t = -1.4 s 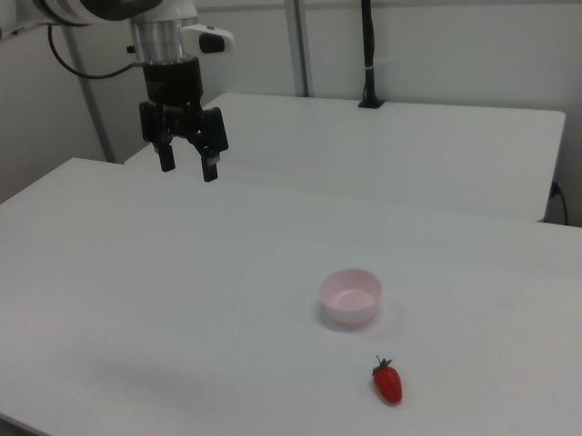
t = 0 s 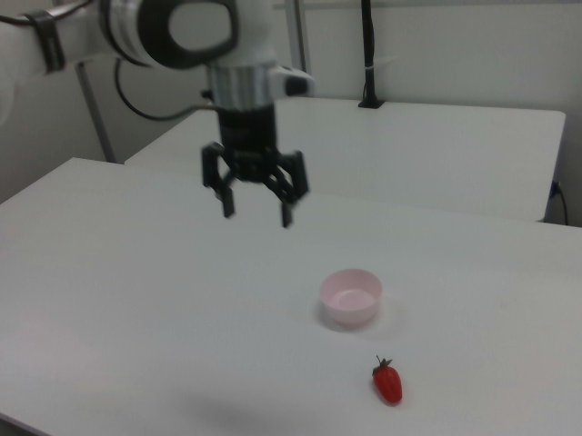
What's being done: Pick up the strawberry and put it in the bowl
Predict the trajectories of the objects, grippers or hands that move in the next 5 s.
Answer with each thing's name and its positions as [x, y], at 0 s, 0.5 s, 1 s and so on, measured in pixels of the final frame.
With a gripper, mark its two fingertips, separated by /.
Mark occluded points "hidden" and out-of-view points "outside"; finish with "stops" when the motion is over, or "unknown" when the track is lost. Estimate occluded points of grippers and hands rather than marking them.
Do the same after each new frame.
red strawberry: [387, 381] [387, 381] [387, 381] [386, 382] [386, 383] [385, 383] [385, 383] [385, 383] [385, 383] [384, 375] [382, 340]
gripper: [286, 225]/[233, 218] [372, 309]/[313, 306] [423, 378]/[364, 378] [414, 380]/[367, 380] [400, 375]/[366, 375] [404, 377]/[365, 376] [403, 382]/[366, 381] [401, 384]/[369, 382] [400, 381]/[369, 379] [400, 386]/[366, 384] [398, 384]/[372, 382]

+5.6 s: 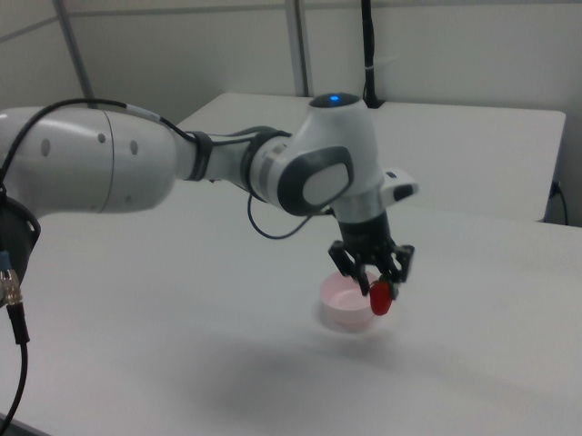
red strawberry: [380, 296] [395, 324] [407, 347] [407, 347] [407, 347] [406, 347] [403, 341] [398, 309] [365, 286] [349, 285] [355, 296]
gripper: [392, 294]/[366, 292] [353, 270]/[326, 265] [400, 295]/[366, 289] [424, 342]/[389, 331] [416, 362]/[382, 350] [423, 358]/[387, 343] [419, 355]/[396, 344] [425, 329]/[404, 321] [368, 272]/[349, 265] [355, 260]/[317, 247] [262, 207]/[233, 196]

